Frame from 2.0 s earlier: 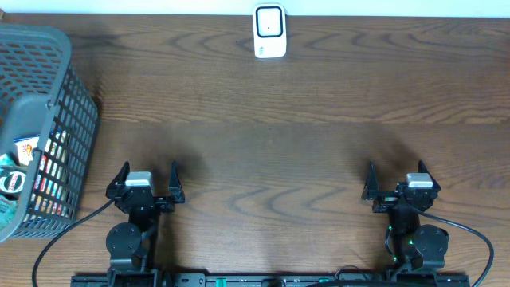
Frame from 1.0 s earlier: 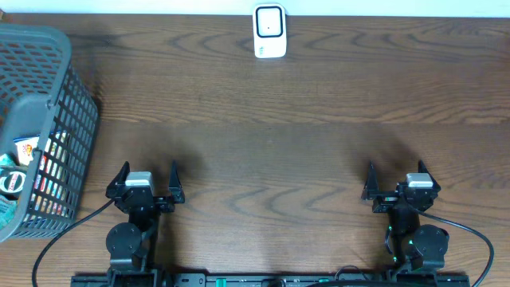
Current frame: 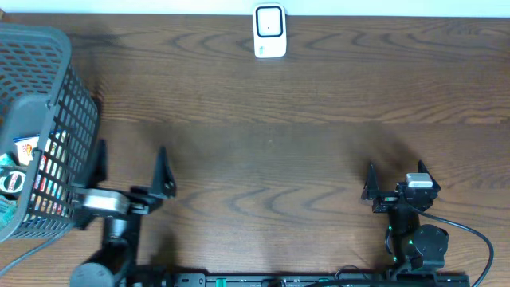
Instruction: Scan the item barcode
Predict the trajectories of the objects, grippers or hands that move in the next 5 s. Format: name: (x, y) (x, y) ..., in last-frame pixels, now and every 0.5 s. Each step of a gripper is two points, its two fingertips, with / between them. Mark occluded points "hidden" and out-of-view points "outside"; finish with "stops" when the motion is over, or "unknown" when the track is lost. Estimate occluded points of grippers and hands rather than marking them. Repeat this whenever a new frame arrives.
yellow snack bag with blue edges: (41, 171) (41, 171) (41, 171) (41, 171) (41, 171) (41, 171) (46, 171) (48, 171) (15, 146) (18, 106) (148, 69)
small teal and white tissue pack: (6, 164) (6, 164) (6, 164) (6, 164) (6, 164) hidden hidden hidden (23, 159) (23, 159) hidden
dark green box with round white label: (11, 182) (11, 182) (11, 182) (11, 182) (11, 182) hidden hidden hidden (8, 165) (8, 165) hidden
left gripper: (102, 140)/(163, 146) outside outside outside (4, 128)/(28, 120) (18, 151)/(41, 143) (28, 158)/(49, 148) (38, 153)/(46, 150) (11, 144)/(17, 145) outside (140, 68)/(147, 77)

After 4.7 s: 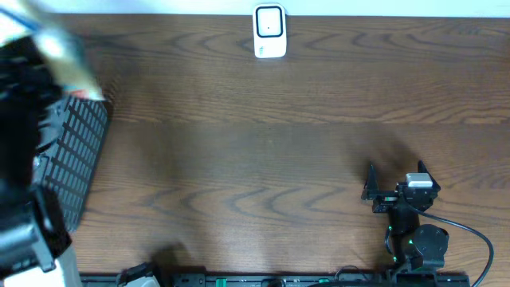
yellow snack bag with blue edges: (53, 53) (211, 79) (295, 110) (309, 124) stops
left gripper: (38, 57)/(49, 64) (207, 74)/(213, 85) (308, 83)/(307, 100) (225, 40)/(226, 64) (120, 48)/(128, 71) (62, 113)/(77, 126) (3, 177)/(25, 180) (2, 184)/(21, 188) (2, 183)/(16, 190) outside outside

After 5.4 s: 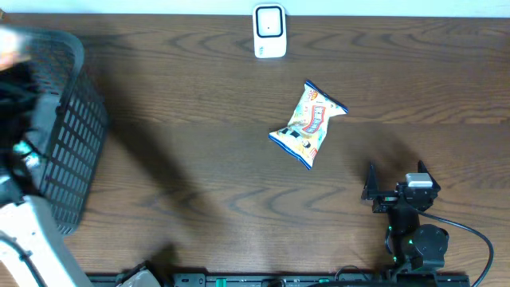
yellow snack bag with blue edges: (309, 124) (309, 124) (309, 124) (320, 126) (329, 128) stops
small orange and white packet: (6, 49) (214, 53) (265, 96) (290, 118) (295, 120) stops
teal wipes pouch: hidden (10, 207) (10, 207) (10, 207) (10, 207) (10, 207) hidden hidden (10, 205) (19, 172) (54, 70)
left gripper: (2, 57)/(19, 64) (202, 56)/(216, 69) (261, 91)/(269, 108) (294, 101)/(295, 124) (253, 72)/(255, 99) (175, 38)/(179, 67) outside (3, 189)/(24, 194) (4, 197)/(19, 202) (13, 171)/(25, 175) (60, 82)/(73, 86)

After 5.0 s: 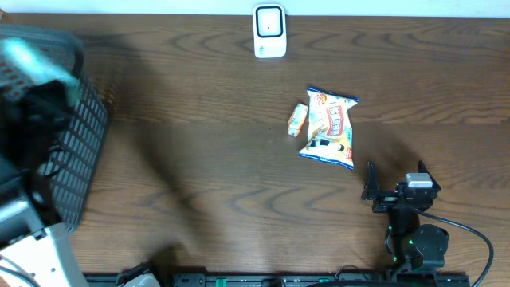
teal wipes pouch: (40, 70) (212, 70) (272, 93) (278, 116) stops
left gripper: (46, 83)/(61, 86) (212, 81)/(214, 94) (270, 89)/(269, 106) (218, 93)/(220, 116) (48, 103)/(68, 116) (13, 132)/(38, 134) (16, 145)/(40, 144) (16, 149)/(38, 150) (16, 154)/(36, 155) (61, 131)/(77, 135) (122, 98)/(135, 106)

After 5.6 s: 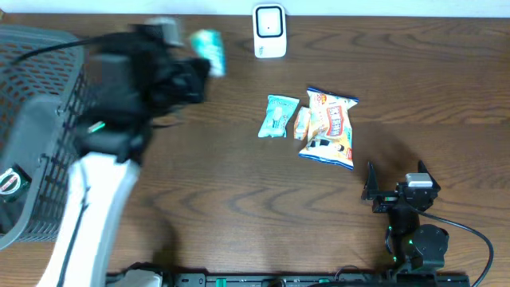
small teal and white tissue pack: (208, 53) (227, 100) (245, 147) stops
left gripper: (199, 57)/(208, 69) (222, 69)/(227, 88) (245, 81)/(246, 108) (81, 52)/(92, 80) (0, 142)/(10, 158) (3, 172)/(27, 171) (2, 180)/(27, 180) (0, 180)/(23, 183) (0, 181)/(20, 184) (0, 183)/(14, 187) outside

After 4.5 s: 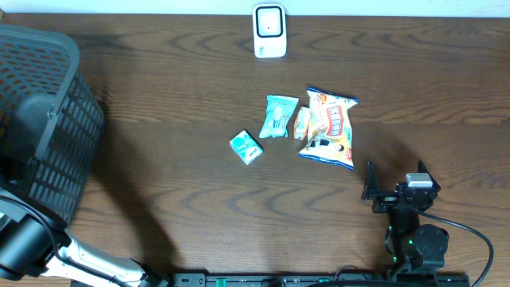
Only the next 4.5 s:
dark green box with round white label: hidden hidden hidden (135, 27) (214, 74) (234, 104) (235, 109) stops
left gripper: (0, 183)/(14, 187) outside outside (131, 18)/(140, 38) (220, 62)/(223, 85) (238, 74)/(240, 101) (215, 77)/(220, 105) (185, 80)/(195, 110) (155, 83)/(169, 114) (155, 83)/(169, 114)
right gripper: (371, 162)/(421, 160) (371, 162)/(421, 160) (371, 162)/(421, 160) (371, 162)/(421, 160) (371, 162)/(421, 160) (371, 162)/(421, 160) (381, 161)/(439, 155) (392, 160)/(461, 149) (404, 159)/(484, 143) (376, 153)/(377, 125)

